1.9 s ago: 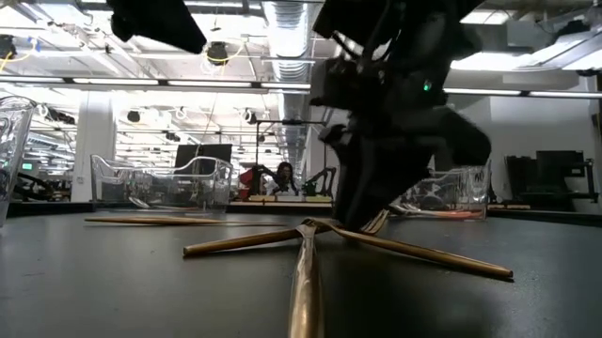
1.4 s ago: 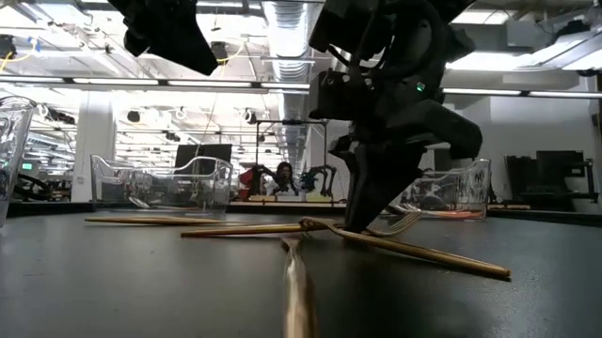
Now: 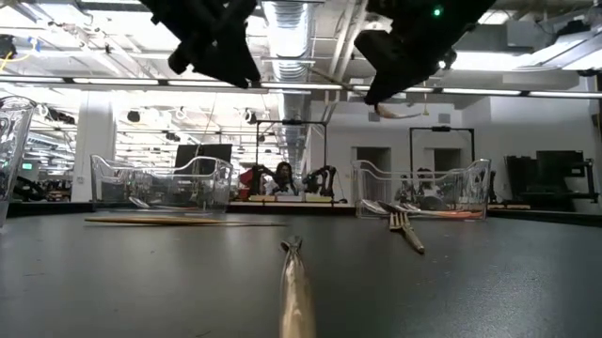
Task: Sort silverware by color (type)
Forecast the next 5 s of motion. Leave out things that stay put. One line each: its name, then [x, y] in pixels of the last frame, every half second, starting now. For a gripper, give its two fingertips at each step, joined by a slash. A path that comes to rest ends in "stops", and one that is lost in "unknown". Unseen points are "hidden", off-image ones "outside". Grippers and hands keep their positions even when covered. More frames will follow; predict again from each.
gold fork: [367, 97] [356, 38] [346, 20] [341, 25] [197, 52] hidden hidden hidden hidden hidden hidden
gold fork: [406, 231] [406, 231] [406, 231] [406, 231] [406, 231] [406, 231] [406, 231] [406, 231] [410, 230] [417, 231] [432, 234]
left gripper: [245, 88]/[259, 83] [306, 32]/[316, 16] [319, 13]/[326, 1] [322, 2]/[328, 0] [212, 31]/[218, 29] [46, 32]/[56, 28] [34, 18]/[43, 13] [98, 19]/[105, 13] [153, 34]/[160, 22] [175, 56]/[183, 43] [180, 70]/[188, 59]
right gripper: [365, 101]/[371, 105] [356, 47]/[360, 51] [341, 24]/[346, 29] [334, 26]/[339, 32] [333, 29]/[344, 35] [329, 55]/[342, 60] [327, 88]/[338, 95] [355, 179]/[369, 183] [375, 213]/[390, 218] [396, 224]/[408, 227] [421, 232]/[431, 233]

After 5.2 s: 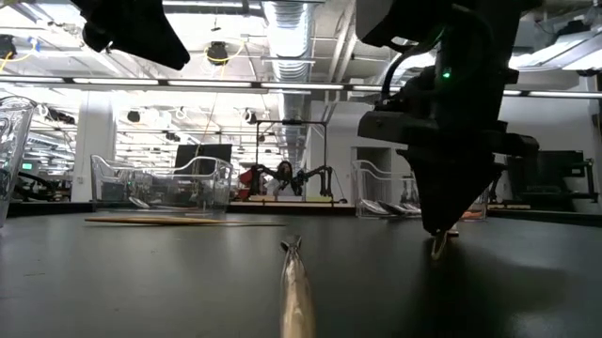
gold fork: [441, 236] [449, 235] [454, 234] [450, 231] [420, 218] [321, 93] [251, 44] [218, 27] [220, 33] [223, 39] [224, 39]
left gripper: [181, 69]/[189, 58] [182, 69]/[191, 58] [184, 70]/[193, 61] [187, 73]/[197, 65] [189, 69]/[199, 62] outside [213, 16]/[220, 4] [222, 3]/[229, 1] [229, 0]/[237, 0] [234, 5]/[241, 0] [237, 3]/[242, 0]
right gripper: [430, 233]/[439, 235] [445, 204]/[469, 207] [451, 205]/[480, 209] [443, 236]/[464, 238] [412, 221]/[423, 223] [306, 81]/[311, 86] [240, 23]/[243, 30] [220, 6]/[224, 13] [224, 13]/[227, 22] [226, 19]/[229, 28] [227, 20]/[229, 29]

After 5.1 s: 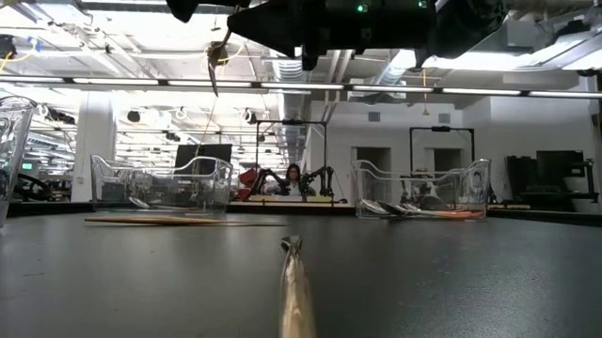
left gripper: [237, 2]/[243, 0] outside outside outside [99, 28]/[105, 21] [140, 33]/[146, 26] [141, 40]/[148, 33] [165, 80]/[171, 75] [179, 131]/[187, 129] [168, 172]/[179, 172] [170, 185]/[181, 184]
right gripper: [227, 20]/[229, 29] [245, 66]/[254, 76] [281, 89]/[291, 100] [395, 131]/[403, 138] [585, 186]/[600, 192] outside [547, 177]/[549, 183] [354, 141]/[360, 145] [311, 127]/[317, 131] [318, 136]/[324, 140] [324, 142]/[329, 147]

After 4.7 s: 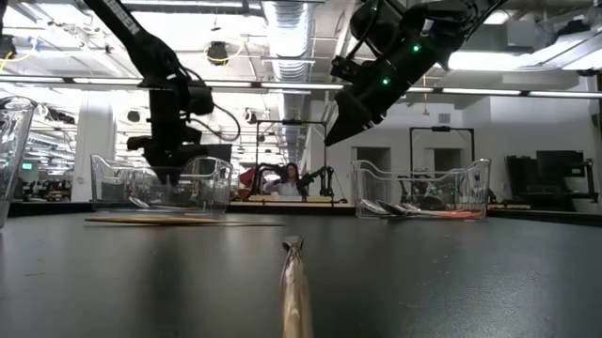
clear plastic bin: [162, 184] [162, 184] [164, 184] [173, 185] [175, 185] [175, 185] [175, 185] [175, 185] [177, 185] [180, 185] [183, 185]
silver spoon: [156, 206] [157, 206] [159, 206] [165, 207] [167, 207] [167, 207] [167, 207] [167, 207] [169, 208] [173, 208] [177, 208]
left gripper: [164, 185]/[174, 185] [175, 184]/[185, 184] [186, 180]/[196, 179] [199, 162]/[207, 161] [188, 173]/[200, 175] [175, 187]/[191, 191] [166, 199]/[186, 202] [171, 199]/[187, 201] [174, 201]/[186, 203] [175, 206]/[184, 206] [176, 210]/[182, 209]
right gripper: [324, 142]/[328, 146] [324, 142]/[329, 147] [324, 142]/[329, 147] [321, 139]/[326, 143] [327, 145]/[332, 150] [332, 150]/[336, 155] [333, 152]/[338, 157] [332, 150]/[337, 155] [333, 150]/[338, 155] stops

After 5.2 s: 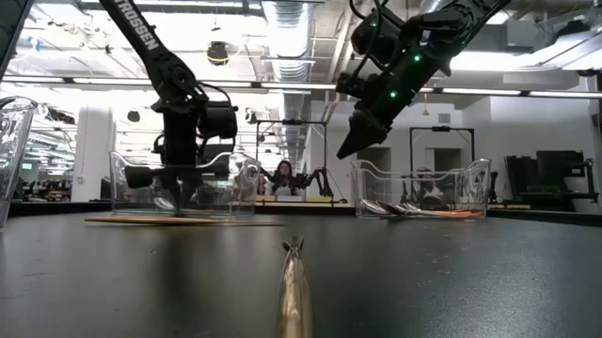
left gripper: [177, 211]/[182, 210] [177, 190]/[180, 190] [167, 190]/[172, 188] [142, 195]/[159, 195] [136, 198]/[157, 198] [145, 198]/[163, 198] [152, 194]/[169, 193] [162, 180]/[177, 180] [174, 174]/[186, 173] [186, 176]/[192, 175] [194, 188]/[198, 187]

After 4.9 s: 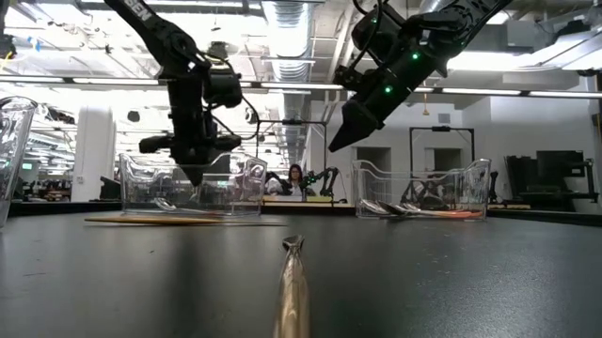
clear plastic bin: [193, 186] [193, 186] [193, 186] [193, 186] [193, 186] [193, 186] [193, 186] [193, 186] [193, 186] [193, 186] [206, 186]
clear plastic bin: [9, 161] [11, 162] [12, 163] [12, 163] [12, 163] [12, 163] [17, 166] stops
silver spoon: [178, 208] [178, 208] [178, 208] [178, 208] [178, 208] [176, 208] [185, 208] [193, 208] [193, 208] [193, 208] [209, 174]
left gripper: [195, 187]/[198, 186] [190, 191]/[194, 190] [185, 195]/[190, 194] [185, 196]/[190, 194] [182, 203]/[187, 201] [177, 209]/[183, 207] [187, 206]/[194, 204] [193, 205]/[204, 203] [187, 212]/[204, 207] [189, 213]/[196, 210] [205, 177]/[211, 176]

